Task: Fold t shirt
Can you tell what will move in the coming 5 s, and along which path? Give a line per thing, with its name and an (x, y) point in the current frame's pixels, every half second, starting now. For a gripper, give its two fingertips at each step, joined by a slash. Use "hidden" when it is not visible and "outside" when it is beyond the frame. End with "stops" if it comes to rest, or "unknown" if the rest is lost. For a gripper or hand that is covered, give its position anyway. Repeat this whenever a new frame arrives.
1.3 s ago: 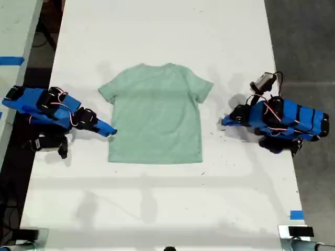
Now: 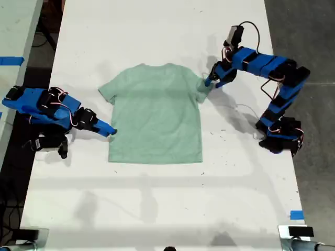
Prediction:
robot's right gripper: (216, 81)/(222, 83) (199, 76)/(200, 76) (164, 99)/(167, 98) (199, 96)/(200, 96) (216, 122)/(217, 122) (222, 128)/(228, 133) (222, 128)/(229, 130) stops

